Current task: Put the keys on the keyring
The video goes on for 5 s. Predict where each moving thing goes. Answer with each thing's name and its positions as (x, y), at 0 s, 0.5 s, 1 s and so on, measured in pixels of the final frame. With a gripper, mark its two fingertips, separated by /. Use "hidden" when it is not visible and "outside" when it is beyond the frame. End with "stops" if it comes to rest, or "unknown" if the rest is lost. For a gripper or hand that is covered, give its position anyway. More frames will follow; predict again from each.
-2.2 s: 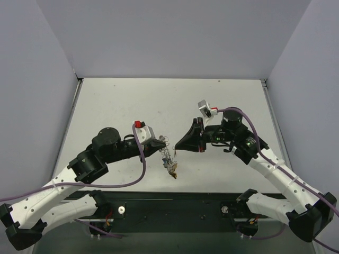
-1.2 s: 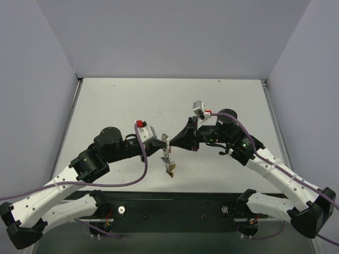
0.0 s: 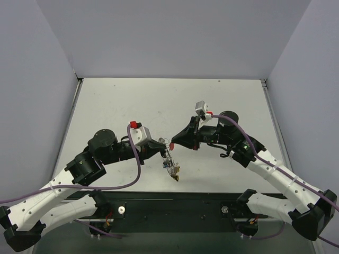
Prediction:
large metal keyring disc with small rings: (168, 157) (165, 150) (166, 150) (167, 150) (167, 150) (169, 154) (169, 154) (166, 148) stops
robot's left gripper: (166, 146)/(166, 146) (164, 141)/(164, 141) (165, 140)/(165, 140) (167, 142)/(167, 142) (167, 142)/(167, 142) (167, 144)/(167, 144) (169, 145)/(169, 145) (165, 139)/(165, 139) stops

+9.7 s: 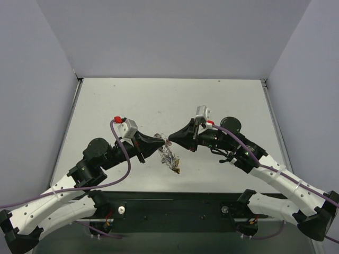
large metal keyring disc with small rings: (166, 151) (166, 148) (165, 148) (154, 145) (133, 140) (114, 135) (106, 129) (107, 126) (109, 124) (107, 124) (105, 125)
key with red tag: (168, 143) (169, 144) (151, 175) (142, 189) (142, 191) (142, 193) hidden (142, 198) (143, 198) (142, 198) hidden
robot's left gripper: (164, 141)/(164, 141) (164, 138)/(164, 138) (163, 137)/(163, 137) (151, 134)/(151, 134) (119, 125)/(119, 125) (106, 124)/(106, 124) (100, 118)/(100, 118) (99, 115)/(99, 115) stops
robot's right gripper: (169, 136)/(169, 136) (170, 138)/(170, 138) (171, 139)/(171, 139) (173, 147)/(174, 144) (162, 183)/(164, 174) (136, 189)/(141, 178) (140, 196)/(146, 185) (134, 190)/(136, 187) (136, 192)/(139, 186) (138, 193)/(141, 189) (141, 197)/(143, 194)

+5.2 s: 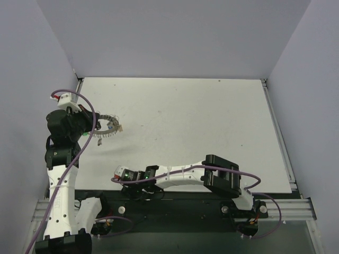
large metal keyring disc with small rings: (104, 125) (106, 123) (104, 124) (102, 126) (104, 133) (105, 136) (106, 138) (106, 140) (108, 140) (114, 136) (118, 135)
key with red tag: hidden hidden hidden (141, 197) (139, 197) (140, 194) (147, 184) (155, 175) (164, 166) (178, 156) (181, 152)
robot's left gripper: (98, 114)/(98, 114) (98, 114)/(98, 114) (96, 112)/(96, 112) (94, 112)/(94, 112) (92, 120)/(92, 120) (94, 124)/(94, 124) (94, 125)/(94, 125) (94, 126)/(94, 126) (100, 128)/(100, 128) (106, 122)/(106, 122) (111, 123)/(111, 123)
robot's right gripper: (138, 200)/(142, 192) (138, 204)/(142, 195) (145, 197)/(150, 191) (147, 185)/(155, 183) (140, 193)/(147, 192) (139, 195)/(143, 195) (142, 197)/(142, 197) (150, 189)/(150, 189) (173, 154)/(173, 154) (180, 152)/(181, 152) (178, 147)/(183, 147)

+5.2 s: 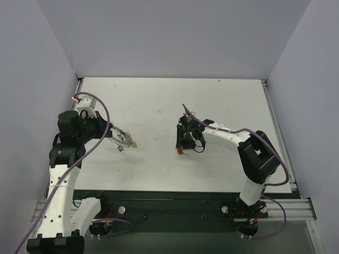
large metal keyring disc with small rings: (119, 136) (119, 136) (119, 136) (119, 135) (134, 137) (156, 145) (173, 153) (174, 155) (174, 152) (178, 151) (180, 149)
key with red tag: (181, 152) (181, 151) (180, 150) (178, 150) (180, 144) (185, 140) (188, 141) (184, 150) (183, 143) (182, 145) (182, 142)
robot's left gripper: (111, 124)/(111, 124) (111, 124)/(111, 124) (111, 124)/(111, 124) (111, 124)/(111, 124) (127, 125)/(127, 125) (161, 138)/(161, 138) (171, 142)/(171, 142) (175, 146)/(175, 146) (175, 143)/(175, 143) (176, 139)/(176, 139) (177, 137)/(177, 137)
robot's right gripper: (178, 147)/(182, 148) (179, 150)/(181, 150) (179, 151)/(181, 152) (178, 152)/(178, 152) (181, 141)/(181, 141) (186, 132)/(186, 132) (187, 137)/(187, 137) (186, 141)/(186, 141) (184, 138)/(184, 138) (182, 138)/(182, 138) (183, 136)/(183, 136)

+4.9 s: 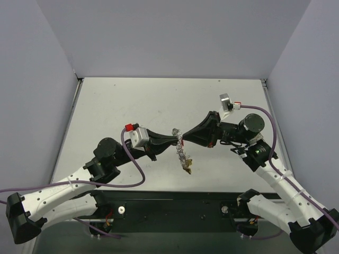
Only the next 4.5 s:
large metal keyring disc with small rings: (181, 149) (178, 148) (181, 149) (182, 149) (180, 151) (181, 146) (182, 143) stops
key with red tag: (182, 142) (184, 142) (185, 141) (186, 140) (186, 140) (187, 140) (186, 138) (186, 136) stops
robot's left gripper: (177, 138)/(177, 138) (179, 137)/(179, 137) (181, 138)/(181, 138) (181, 139)/(181, 139) (181, 139)/(181, 139) (179, 134)/(179, 134) (181, 131)/(181, 131) stops
robot's right gripper: (183, 136)/(183, 136) (184, 136)/(184, 136) (186, 134)/(186, 134) (186, 133)/(186, 133) (188, 132)/(188, 132) (189, 133)/(189, 133) (187, 131)/(187, 131) (186, 129)/(186, 129) stops

